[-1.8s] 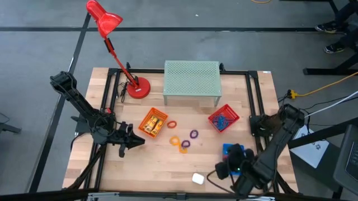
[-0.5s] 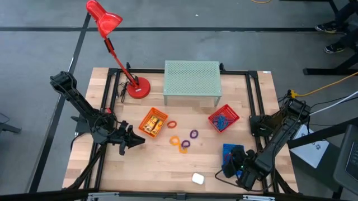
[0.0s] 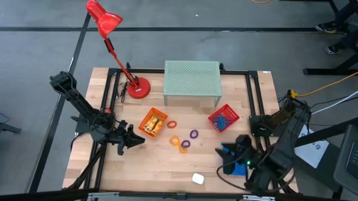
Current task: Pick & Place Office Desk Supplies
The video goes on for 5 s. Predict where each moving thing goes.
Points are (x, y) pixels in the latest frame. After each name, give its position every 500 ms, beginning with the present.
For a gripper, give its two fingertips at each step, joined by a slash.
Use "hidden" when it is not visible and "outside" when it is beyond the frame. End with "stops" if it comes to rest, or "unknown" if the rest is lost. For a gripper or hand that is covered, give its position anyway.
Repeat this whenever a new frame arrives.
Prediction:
red-orange hair tie: (172, 124) (172, 124) (172, 124) hidden hidden hidden hidden (195, 128) (218, 132) (235, 144) (235, 152)
robot's left gripper: (145, 140)/(145, 141) (160, 141)/(159, 143) (169, 133)/(170, 134) (177, 128)/(177, 130) (174, 125)/(174, 130) (173, 126)/(173, 130) (175, 130)/(175, 130) (195, 127)/(195, 128) (217, 136)/(217, 136) (232, 149)/(232, 150) (234, 156)/(234, 157)
robot's right gripper: (216, 148)/(221, 143) (224, 130)/(228, 120) (217, 150)/(215, 133) (216, 148)/(214, 131) (215, 147)/(214, 130) (215, 147)/(214, 130) (215, 145)/(214, 128) (227, 170)/(220, 153) (291, 149)/(277, 133) (285, 144)/(273, 132) (285, 146)/(272, 134)

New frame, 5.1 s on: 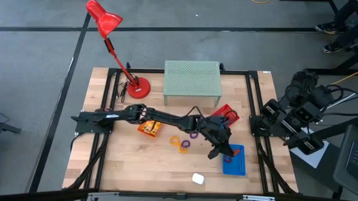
dark red hair tie: (228, 158) (228, 158) (228, 158) (228, 158) (232, 159) (235, 160) stops
robot's left gripper: (234, 157)/(234, 157) (234, 156)/(234, 156) (234, 154)/(234, 154) (233, 156)/(232, 160) (224, 157)/(222, 161) (232, 154)/(230, 158) (232, 142)/(231, 145) (225, 112)/(223, 116) (189, 97)/(188, 101) (173, 131)/(174, 134) (176, 123)/(176, 126)
robot's right gripper: (285, 145)/(273, 133) (283, 140)/(271, 129) (280, 136)/(267, 125) (279, 136)/(267, 125) (279, 136)/(267, 124) (280, 135)/(268, 124) (284, 139)/(271, 128) (282, 131)/(270, 119) (277, 136)/(268, 122) (251, 126)/(246, 113) (211, 110)/(213, 104)

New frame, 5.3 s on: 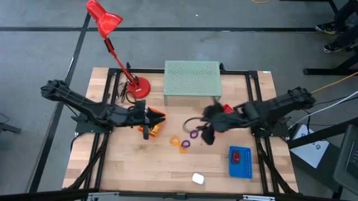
robot's left gripper: (165, 114)/(165, 117) (161, 114)/(161, 117) (155, 118)/(155, 121) (145, 127)/(145, 130) (143, 129)/(142, 132) (142, 133)/(141, 135) (142, 132)/(141, 135) (141, 132)/(141, 135) (141, 132)/(141, 135) (142, 132)/(141, 135) (141, 136)/(140, 138)
robot's right gripper: (196, 128)/(200, 121) (195, 140)/(194, 132) (195, 145)/(195, 138) (194, 144)/(194, 137) (188, 142)/(190, 135) (189, 144)/(191, 138) (193, 143)/(195, 137) (191, 142)/(193, 136) (193, 139)/(196, 132) (195, 135)/(198, 130) (193, 135)/(193, 134)

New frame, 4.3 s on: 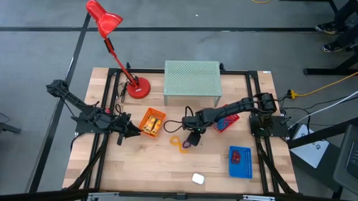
robot's right gripper: (195, 137)/(198, 131) (197, 132)/(197, 132) (181, 137)/(181, 137) (196, 162)/(196, 162) (225, 169)/(225, 169) (230, 168)/(230, 168) (239, 171)/(239, 171) (236, 172)/(243, 168) (222, 152)/(229, 149) (199, 134)/(203, 127) (190, 141)/(193, 134)

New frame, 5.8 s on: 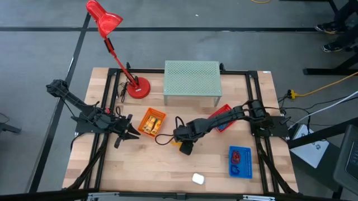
robot's right gripper: (188, 144)/(191, 138) (190, 138)/(191, 138) (200, 129)/(200, 129) (245, 140)/(245, 140) (248, 158)/(248, 158) (243, 164)/(245, 163) (241, 165)/(247, 162) (217, 146)/(221, 141) (193, 137)/(194, 130) (174, 139)/(174, 132) (176, 140)/(176, 133)

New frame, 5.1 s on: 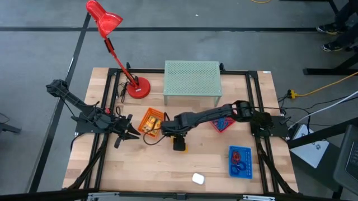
yellow-orange hair tie: (175, 141) hidden (177, 132) (192, 129) hidden hidden hidden hidden (240, 169) stops
robot's right gripper: (177, 141)/(177, 134) (177, 138)/(178, 134) (179, 136)/(179, 136) (198, 128)/(198, 127) (229, 132)/(229, 132) (238, 157)/(238, 157) (246, 161)/(247, 161) (240, 164)/(246, 160) (192, 154)/(196, 151) (185, 150)/(188, 145) (185, 150)/(188, 145)

